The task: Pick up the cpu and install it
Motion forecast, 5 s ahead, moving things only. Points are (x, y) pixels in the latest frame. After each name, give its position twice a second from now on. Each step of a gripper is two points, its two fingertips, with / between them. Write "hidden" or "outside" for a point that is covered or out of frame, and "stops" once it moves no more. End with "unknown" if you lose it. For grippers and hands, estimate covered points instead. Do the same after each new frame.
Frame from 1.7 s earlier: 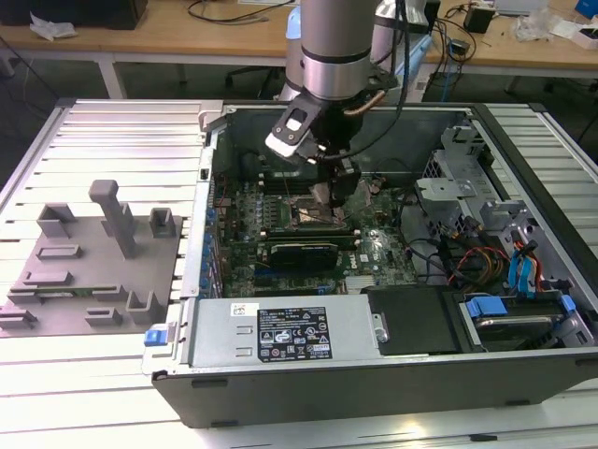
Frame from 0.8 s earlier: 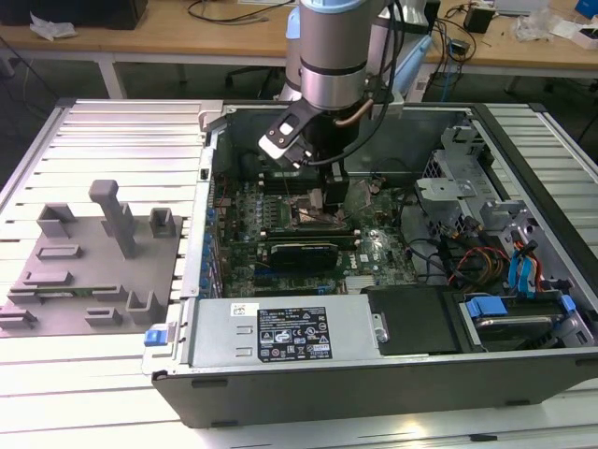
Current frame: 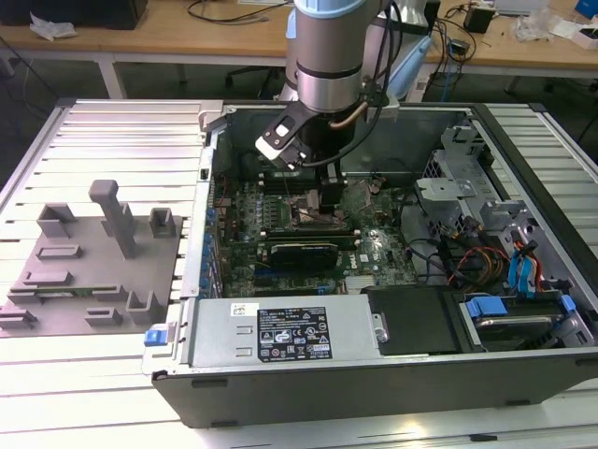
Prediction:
gripper: (325, 213)/(321, 192) (322, 213)/(319, 193) (321, 213)/(318, 193) (320, 214)/(317, 194) (318, 215)/(315, 196) (317, 218)/(314, 198) (316, 220)/(313, 200) stops

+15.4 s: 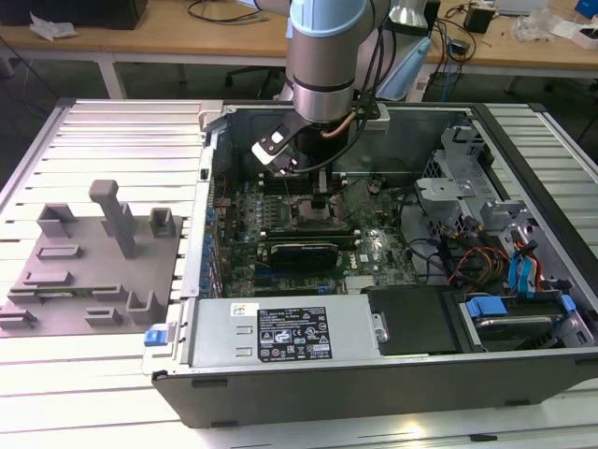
gripper: (317, 208)/(317, 207) (317, 208)/(317, 207) (317, 208)/(317, 207) (318, 205)/(318, 204) (318, 201)/(318, 200) (316, 200)/(316, 200) (315, 200)/(315, 200) (316, 198)/(316, 198) (316, 195)/(316, 195) stops

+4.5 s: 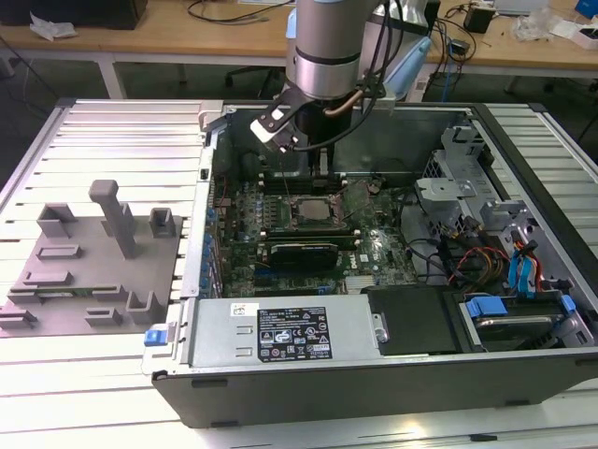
gripper: (316, 194)/(316, 194) (317, 191)/(317, 191) (317, 191)/(317, 191) (317, 191)/(317, 190) (317, 190)/(317, 190) (317, 187)/(317, 186) (318, 183)/(318, 182) (318, 181)/(318, 180) stops

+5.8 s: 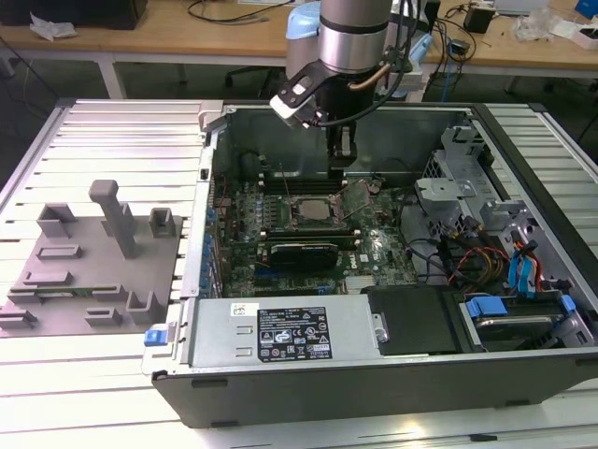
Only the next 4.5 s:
gripper: (333, 179)/(333, 178) (341, 179)/(341, 178) (348, 179)/(348, 178) (358, 179)/(358, 178) (371, 178)/(371, 178) (379, 178)/(379, 178) (384, 182)/(384, 181) (382, 186)/(382, 186) stops

